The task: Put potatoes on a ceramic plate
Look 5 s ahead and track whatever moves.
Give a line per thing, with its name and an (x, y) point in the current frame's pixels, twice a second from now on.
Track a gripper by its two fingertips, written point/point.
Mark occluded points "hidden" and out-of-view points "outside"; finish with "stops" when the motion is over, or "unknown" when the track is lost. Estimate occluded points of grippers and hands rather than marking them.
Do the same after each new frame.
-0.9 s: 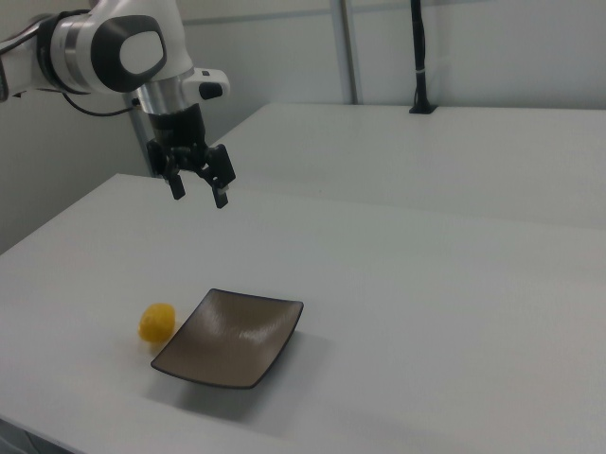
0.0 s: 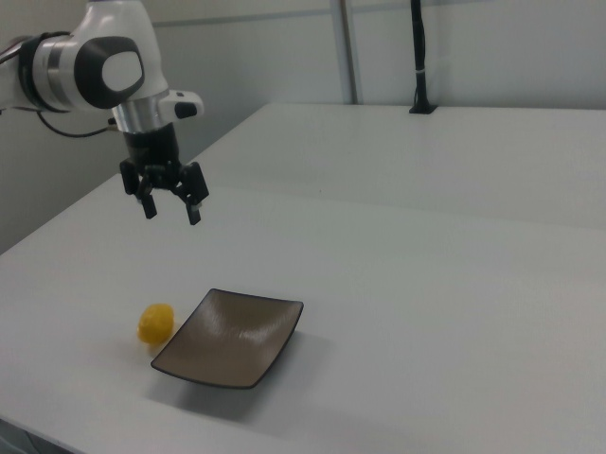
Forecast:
yellow potato: (156, 323) (156, 323) (156, 323) (156, 324) (156, 322) (159, 306) (162, 290) (192, 304) (244, 342) (235, 329) (234, 330)
gripper: (195, 223)/(155, 218) (182, 252)/(142, 248) (173, 284)/(133, 281) (171, 310)/(131, 307) (172, 324)/(132, 321) (169, 324)/(141, 323) (171, 293)/(143, 292) (205, 289)/(178, 287) (213, 289)/(175, 286) (210, 283)/(171, 280) (218, 226)/(180, 217)

